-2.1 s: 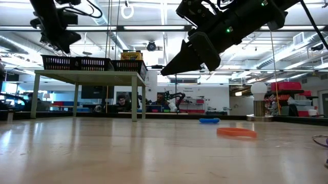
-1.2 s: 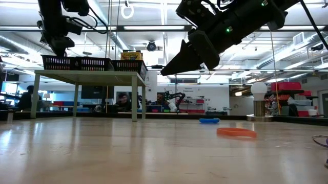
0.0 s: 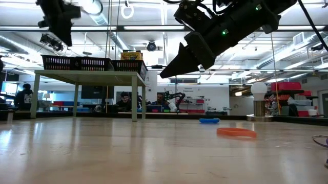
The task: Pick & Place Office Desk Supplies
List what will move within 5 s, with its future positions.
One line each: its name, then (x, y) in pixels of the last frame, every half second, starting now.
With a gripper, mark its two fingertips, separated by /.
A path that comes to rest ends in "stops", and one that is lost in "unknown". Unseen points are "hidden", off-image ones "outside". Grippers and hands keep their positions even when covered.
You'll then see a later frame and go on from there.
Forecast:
robot's left gripper: (70, 46)/(72, 45) (76, 61)/(76, 61) (76, 64)/(76, 64) (61, 55)/(61, 55) (76, 38)/(76, 38) (93, 31)/(93, 30) (108, 5)/(107, 4) (129, 6)/(129, 6) (116, 15)/(116, 15) (112, 23)/(112, 23) (113, 27)/(113, 27)
robot's right gripper: (162, 76)/(162, 75) (163, 77)/(163, 77) (163, 77)/(164, 77) (163, 77)/(164, 77) (165, 73)/(165, 73) (167, 73)/(167, 73) (202, 70)/(202, 70) (244, 78)/(244, 78) outside outside outside

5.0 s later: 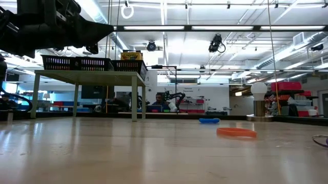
yellow and green crayon box: hidden (263, 21) (163, 85) (149, 98) (146, 99) (145, 101) (141, 118) (141, 118) (142, 118) (142, 120) (136, 121)
robot's left gripper: (113, 27)/(113, 27) (113, 27)/(113, 27) (114, 29)/(114, 29) (114, 30)/(114, 30) (114, 30)/(114, 30) (114, 30)/(114, 30) (117, 29)/(117, 29) (115, 98)/(116, 98) (124, 109)/(128, 108) (127, 112)/(127, 110) (137, 103)/(139, 102)
robot's right gripper: outside (270, 5)/(270, 5) (166, 64)/(166, 63) (144, 81)/(144, 81) (142, 86)/(142, 81) (142, 84)/(143, 72) (170, 56)/(171, 49) (206, 82)/(206, 81) (202, 89)/(202, 89) stops

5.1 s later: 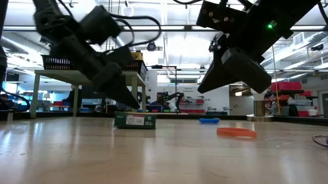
yellow and green crayon box: (135, 121) (138, 120) (141, 120) (128, 97) (125, 70) (125, 42) (128, 41) (131, 43) (130, 49) (128, 55) (128, 58)
robot's left gripper: (138, 106)/(139, 106) (137, 112)/(137, 111) (136, 120)/(135, 119) (126, 89)/(126, 89) (127, 32)/(127, 32) (121, 19)/(121, 20) (128, 23)/(128, 23) (128, 30)/(128, 30) (129, 32)/(129, 32) (126, 36)/(126, 38) (124, 24)/(124, 28)

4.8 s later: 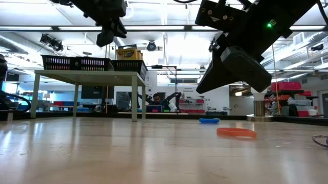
blue coiled band: (209, 121) (209, 121) (209, 121) (209, 121) (209, 121) (210, 121) (197, 108) (180, 84) (171, 62) (167, 61) (149, 60)
robot's left gripper: (126, 32)/(126, 36) (129, 30)/(129, 30) (135, 43)/(135, 43) (148, 62)/(148, 62) (147, 70)/(146, 70) (148, 71)/(148, 71) (142, 76)/(142, 75) (140, 79)/(142, 75) (157, 76)/(161, 65) (158, 66)/(161, 54) (156, 62)/(156, 60)
robot's right gripper: (199, 90)/(199, 89) (200, 105)/(200, 105) (236, 87)/(236, 87) (229, 104)/(233, 103) (208, 110)/(215, 110) (210, 123)/(216, 123) (201, 112)/(202, 112) (185, 82)/(186, 82) (176, 61)/(177, 61) (174, 60)/(175, 60) (168, 56)/(170, 56)

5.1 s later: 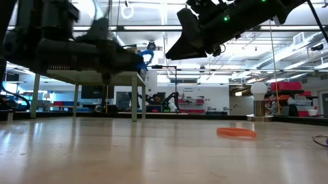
blue coiled band: (144, 60) (97, 38) (83, 31) (86, 27) (99, 37) (100, 57) hidden hidden hidden hidden hidden
robot's left gripper: (145, 60)/(145, 59) (95, 37)/(96, 37) (79, 30)/(81, 30) (82, 25)/(83, 25) (96, 36)/(97, 36) (98, 56)/(99, 55) (96, 58)/(102, 57) (105, 37)/(107, 36) (115, 18)/(115, 18) (125, 40)/(125, 40) (126, 50)/(126, 50)
robot's right gripper: (167, 56)/(171, 57) (168, 59)/(173, 60) (170, 60)/(172, 60) (168, 62)/(170, 62) (168, 62)/(170, 62) (169, 63)/(170, 63) (169, 63)/(170, 63) (169, 64)/(171, 64) (176, 62)/(176, 62) (216, 95)/(216, 96) (230, 118)/(230, 117)

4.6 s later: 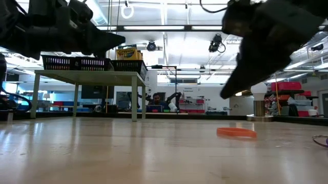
orange rubber wristband: (236, 132) (236, 132) (226, 126) (214, 114) (202, 99) (190, 84) (177, 77) (131, 54) (100, 38) (79, 55) hidden
robot's left gripper: (125, 39)/(125, 39) (127, 51)/(127, 51) (143, 61)/(143, 60) (150, 79)/(150, 76) (180, 87)/(182, 81) (183, 79)/(185, 74) (179, 84)/(179, 84) (137, 47)/(137, 47) (100, 31)/(100, 31) (78, 48)/(78, 48) (73, 49)/(78, 53)
robot's right gripper: (220, 95)/(220, 96) (228, 123)/(228, 122) (226, 129)/(225, 129) (196, 90)/(196, 90) (195, 77)/(195, 77) (191, 71)/(191, 71) (190, 67)/(192, 67) (190, 69)/(193, 70) (191, 71)/(193, 71) stops

